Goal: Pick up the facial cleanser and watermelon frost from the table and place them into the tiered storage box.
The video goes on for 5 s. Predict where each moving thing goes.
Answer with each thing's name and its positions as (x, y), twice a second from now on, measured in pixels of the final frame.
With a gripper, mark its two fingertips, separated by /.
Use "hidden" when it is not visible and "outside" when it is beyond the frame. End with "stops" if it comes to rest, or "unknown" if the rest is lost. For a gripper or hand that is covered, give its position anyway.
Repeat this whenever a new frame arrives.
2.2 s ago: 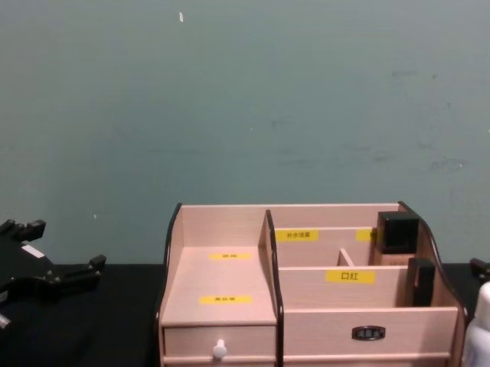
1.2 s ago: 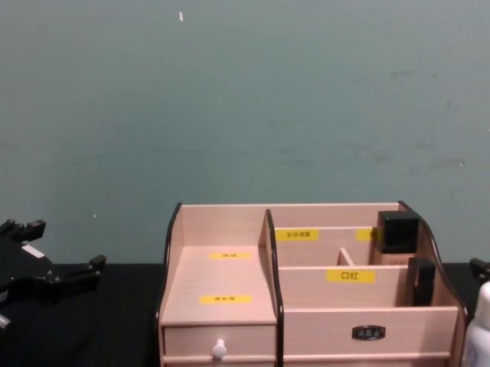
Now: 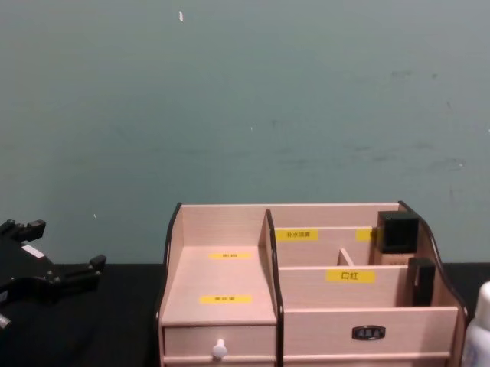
white spray bottle: (484, 362) (484, 362) (484, 362) (484, 362) (484, 362) (484, 362) (484, 362) (484, 362) (484, 362) (485, 361) (475, 317)
right gripper: outside outside outside outside outside (478, 364)/(488, 317) (467, 365)/(487, 323) (465, 365)/(485, 323) (465, 365)/(484, 328) (466, 365)/(482, 335) (457, 314)/(476, 287)

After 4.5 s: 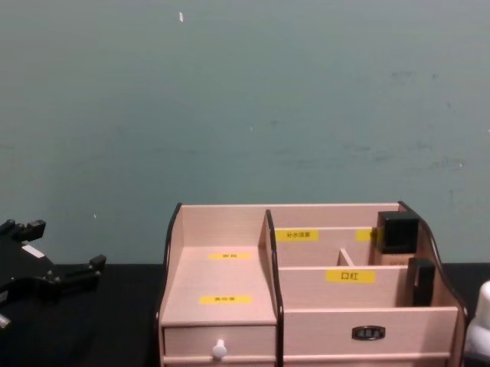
white spray bottle: (485, 361) (475, 317) (466, 272) (451, 229) (417, 192) (382, 173) (350, 175) (329, 189) (326, 201) (326, 207) (313, 225)
right gripper: (466, 365)/(482, 335) (457, 314)/(476, 287) (448, 262)/(469, 239) (432, 213)/(457, 193) (395, 177)/(421, 160) (362, 159)/(388, 144) (331, 163)/(357, 148) (311, 177)/(337, 161) (306, 190)/(331, 174) (305, 196)/(329, 180) (304, 197)/(329, 180)

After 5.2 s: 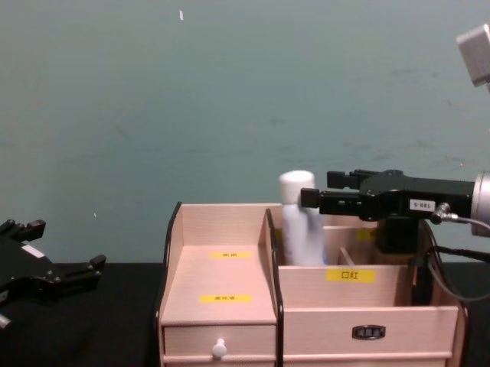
right gripper: (302, 198)/(328, 180) (303, 197)/(331, 177) (304, 195)/(333, 175) (311, 191)/(343, 170) (346, 177)/(378, 154) (383, 238)/(409, 193) (408, 298)/(424, 246) (399, 321)/(414, 275) (390, 344)/(405, 303) (381, 365)/(395, 332) (381, 365)/(395, 359)

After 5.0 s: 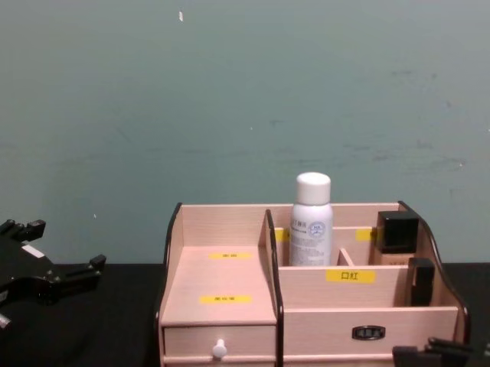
right gripper: (381, 365)/(395, 359) (383, 365)/(397, 365) outside outside (394, 365)/(407, 365) outside outside outside outside outside outside

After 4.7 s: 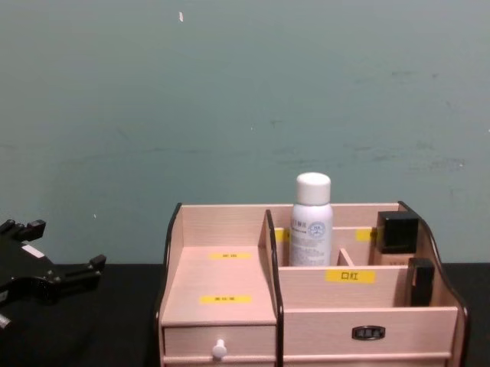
clear cream jar with blue lid: hidden hidden hidden hidden hidden hidden (401, 365) (372, 339) (334, 301) (295, 270) (261, 253)
right gripper: outside outside outside outside outside outside (406, 365)/(413, 359) (374, 337)/(381, 297) (334, 296)/(342, 254) (295, 262)/(307, 227) (260, 245)/(275, 214)

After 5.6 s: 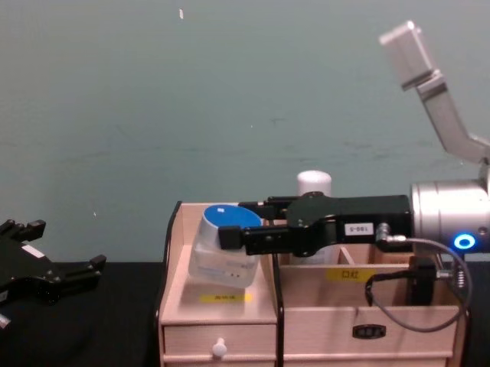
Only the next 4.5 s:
clear cream jar with blue lid: (226, 246) (217, 257) (218, 258) (220, 260) stops
right gripper: (220, 238)/(240, 210) (208, 248)/(232, 223) (209, 250)/(234, 225) (211, 251)/(235, 226) (208, 253)/(238, 225) (210, 242)/(242, 212) (213, 221)/(246, 191) (268, 251)/(298, 212) (377, 265)/(409, 234) (468, 241)/(479, 219)

